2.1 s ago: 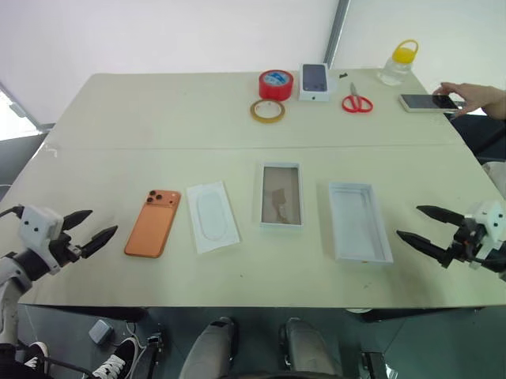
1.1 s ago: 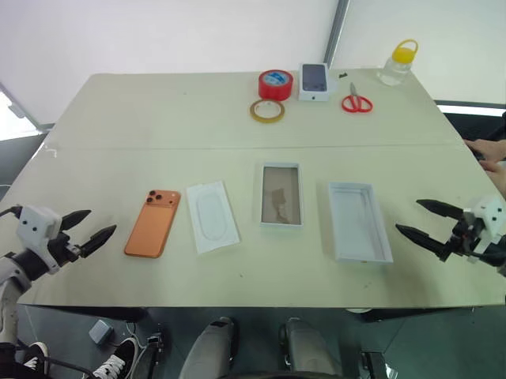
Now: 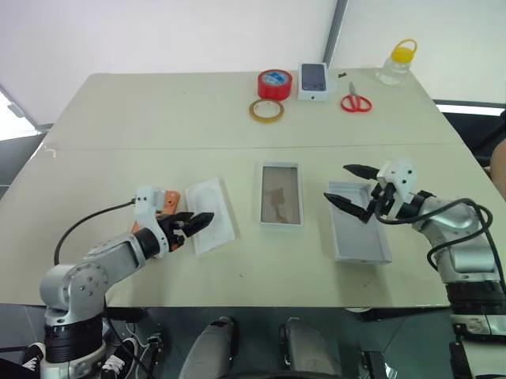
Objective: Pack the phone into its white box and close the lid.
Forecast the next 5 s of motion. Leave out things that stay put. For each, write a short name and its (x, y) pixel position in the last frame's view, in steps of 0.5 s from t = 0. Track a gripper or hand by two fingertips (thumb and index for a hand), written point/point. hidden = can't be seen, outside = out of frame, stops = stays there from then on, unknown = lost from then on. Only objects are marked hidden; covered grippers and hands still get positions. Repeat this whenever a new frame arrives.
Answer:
white insert tray: (210, 216) (213, 216) (214, 216) (215, 213) (215, 203) (216, 194) (217, 175) (225, 173) (239, 185) (250, 194) (251, 199)
white box base: (281, 196) (281, 196) (281, 196) (281, 196) (281, 196) (281, 196) (269, 198) (258, 200) (253, 201) stops
smartphone with black screen: hidden hidden hidden hidden hidden (493, 156) (494, 156) hidden hidden (485, 164) (486, 166)
left gripper: (195, 213)/(214, 213) (195, 209)/(201, 208) (202, 216)/(206, 214) (204, 215)/(207, 213) (202, 207)/(205, 204) (200, 198)/(202, 195) (200, 179)/(202, 177) (208, 177)/(210, 175) (222, 188)/(225, 186) (229, 186)/(232, 183) (203, 175)/(212, 174)
right gripper: (343, 167)/(323, 193) (345, 169)/(325, 196) (337, 172)/(320, 201) (323, 183)/(309, 211) (300, 199)/(292, 223) (277, 216)/(275, 234) (262, 225)/(260, 231) (267, 210)/(264, 227) (292, 193)/(285, 223) (303, 182)/(293, 211) (276, 181)/(267, 199)
hand on the left: outside outside outside outside outside (477, 157)/(479, 161) (472, 153)/(476, 158) (476, 156)/(479, 161) (483, 166)/(483, 169) (488, 174)/(485, 174) (490, 176)/(488, 178)
hand on the right: outside outside outside (495, 124)/(481, 127) (493, 140)/(476, 137) (491, 156)/(471, 147) (490, 160)/(468, 148) (488, 158)/(471, 148) (484, 156)/(472, 149) stops

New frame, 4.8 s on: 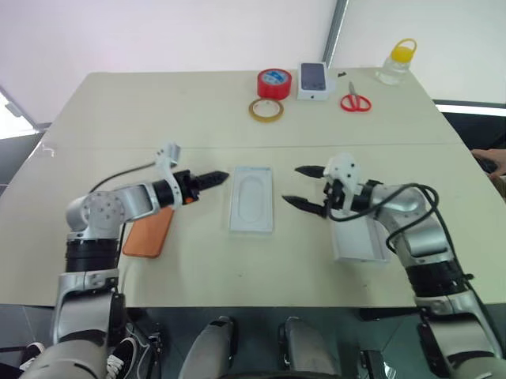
orange phone: (153, 223) (153, 223) (149, 224) (144, 226) (148, 228) (157, 226) (156, 226) (155, 227) (153, 229) (140, 191) (162, 183)
white box lid with orange phone picture: (360, 223) (360, 223) (357, 221) (351, 219) (349, 219) (351, 221) (347, 220) (346, 220) (346, 220) (346, 220) (351, 220)
smartphone with black screen: (485, 164) (488, 168) (487, 174) (480, 167) (476, 161) (475, 147) (494, 89) (499, 88) (498, 107) (500, 138) (497, 155)
left gripper: (225, 178)/(229, 174) (170, 171)/(187, 175) (168, 188)/(174, 186) (137, 207)/(142, 204) (138, 220)/(144, 217) (156, 228)/(165, 225) (160, 227)/(168, 223) (159, 228)/(165, 224) (157, 230)/(162, 227) (142, 192)/(146, 187) (163, 183)/(167, 179)
right gripper: (295, 169)/(281, 197) (247, 200)/(245, 202) (244, 201)/(243, 204) (189, 199)/(188, 201) (174, 215)/(173, 218) (177, 220)/(177, 223) (177, 221)/(177, 224) (177, 222)/(176, 225) (177, 222)/(176, 225) (176, 180)/(171, 189) (226, 206)/(225, 241)
hand on the left: (489, 175)/(487, 177) (492, 178)/(490, 180) (491, 183)/(490, 185) (484, 180)/(479, 178) (485, 163)/(473, 167) (474, 154)/(467, 157) (486, 135)/(483, 129) outside outside (487, 166)/(489, 171) outside
hand on the right: (485, 157)/(472, 151) (488, 161)/(474, 154) (488, 167)/(474, 159) (482, 161)/(466, 155) (484, 158)/(468, 152) (485, 142)/(466, 135) outside outside outside outside outside

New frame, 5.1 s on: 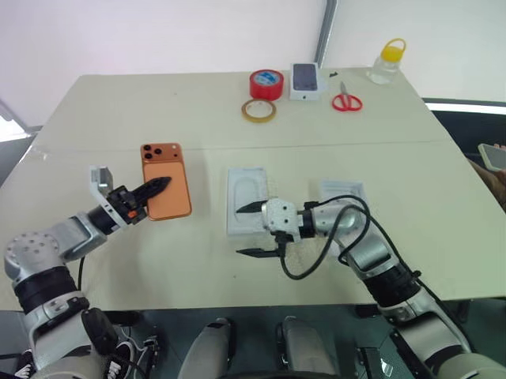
orange phone: (166, 182) (176, 181) (179, 181) (191, 182) (212, 186) (224, 194) (228, 197) (232, 199) (233, 199) (237, 199) (261, 206)
white insert tray: (247, 200) (247, 200) (244, 203) (232, 199) (231, 198) (229, 198) (229, 198) hidden hidden hidden hidden
white box base: (247, 201) (247, 201) (244, 205) (232, 201) (231, 200) (229, 200) (230, 200) (233, 200) (233, 201) (236, 201) (261, 207)
white box lid with orange phone picture: (352, 220) (352, 220) (352, 220) (352, 220) (352, 220) (352, 220) (352, 220) (352, 220) (352, 220) (354, 220) (363, 222)
smartphone with black screen: (496, 158) (498, 153) (495, 159) (489, 165) (490, 171) (489, 169) (488, 166) (482, 165) (483, 155) (487, 154) (492, 155)
left gripper: (168, 182)/(172, 178) (178, 181)/(182, 177) (180, 181)/(184, 178) (193, 183)/(197, 180) (214, 188)/(218, 184) (222, 190)/(227, 186) (219, 189)/(227, 182) (221, 186)/(228, 182) (195, 177)/(199, 175) (210, 196)/(213, 192) (237, 207)/(240, 204)
right gripper: (236, 212)/(236, 251) (240, 227)/(241, 245) (237, 233)/(237, 237) (225, 222)/(223, 241) (256, 197)/(250, 218) (262, 193)/(255, 215) (258, 194)/(250, 216) (255, 196)/(248, 218) (262, 186)/(260, 193) (260, 195)/(259, 197) (282, 203)/(281, 206)
hand on the left: outside outside (474, 148)/(463, 149) (482, 173)/(476, 172) (486, 181)/(484, 183) (485, 178)/(480, 178) (486, 174)/(477, 172) (482, 173)/(477, 173) (476, 160)/(472, 163) (485, 158)/(475, 163) outside

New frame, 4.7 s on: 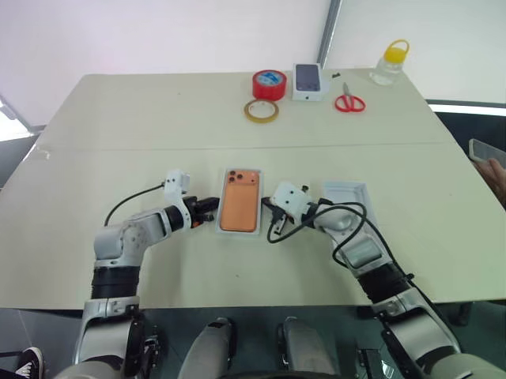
orange phone: (240, 201) (274, 209) (309, 218) (322, 220) stops
white box base: (240, 202) (274, 211) (309, 219) (322, 222) stops
white box lid with orange phone picture: (354, 220) (369, 224) (383, 227) (390, 228) (391, 227) (396, 224) (402, 222) (407, 220) (412, 220) stops
smartphone with black screen: (489, 154) (494, 156) (498, 159) (499, 166) (499, 170) (498, 173) (493, 167) (489, 163) (487, 160) (488, 156) (483, 160)
left gripper: (217, 202)/(221, 199) (250, 210)/(253, 207) (283, 217)/(285, 215) (295, 220)/(298, 218) (298, 220)/(300, 218) (284, 200)/(287, 199) (252, 188)/(256, 187) (232, 180)/(238, 195) (222, 180)/(228, 211) (229, 198)/(231, 235) (232, 200)/(235, 237)
right gripper: (262, 198)/(261, 201) (296, 206)/(295, 209) (330, 215)/(329, 218) (343, 215)/(342, 218) (346, 214)/(345, 216) (346, 197)/(345, 199) (356, 190)/(355, 192) (368, 189)/(358, 197) (377, 194)/(360, 206) (373, 214)/(370, 224) (374, 224)/(373, 226)
hand on the left: (490, 159)/(478, 163) outside outside outside outside outside (498, 172)/(488, 178) (494, 168)/(485, 174) (492, 163)/(483, 169) (498, 161)/(483, 166) (490, 168)/(487, 173)

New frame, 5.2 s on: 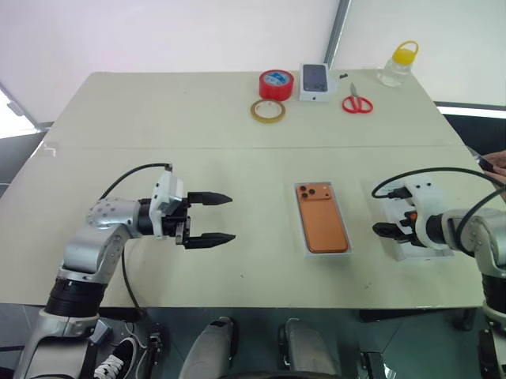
white box lid with orange phone picture: (414, 220) (411, 217) (366, 212) (318, 207) (277, 202) (287, 204) (291, 204) (310, 205) (306, 207) (316, 208) (327, 211)
left gripper: (232, 200)/(236, 236) (232, 200)/(236, 236) (234, 194)/(239, 225) (235, 188)/(243, 213) (239, 186)/(244, 197) (255, 199)/(259, 201) (277, 197)/(279, 199) (304, 190)/(306, 192) (279, 189)/(282, 190) (285, 198)/(288, 200) (296, 201)/(299, 203)
right gripper: (373, 227)/(372, 229) (381, 224)/(381, 226) (345, 215)/(346, 219) (305, 207)/(308, 211) (270, 197)/(275, 201) (282, 193)/(286, 199) (291, 186)/(297, 208) (374, 174)/(351, 176) (347, 188)/(340, 190) (339, 192)/(339, 194) (347, 197)/(346, 199)

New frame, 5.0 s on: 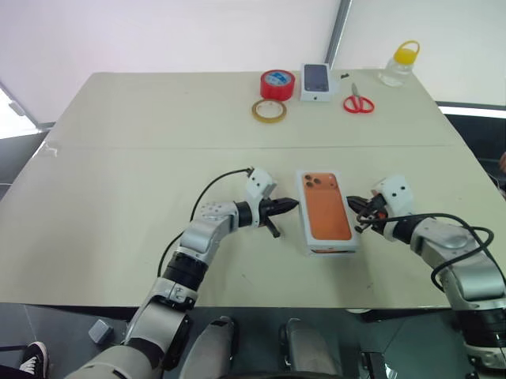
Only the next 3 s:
left gripper: (296, 201)/(299, 203) (298, 209)/(300, 211) (304, 184)/(306, 185) (313, 201)/(315, 202) (310, 196)/(312, 198) (286, 170)/(299, 184) (252, 152)/(272, 173)
right gripper: (347, 197)/(346, 199) (348, 204)/(347, 206) (354, 193)/(353, 195) (336, 216)/(335, 219) (332, 203)/(331, 206) (336, 182)/(323, 193) (340, 178)/(319, 201)

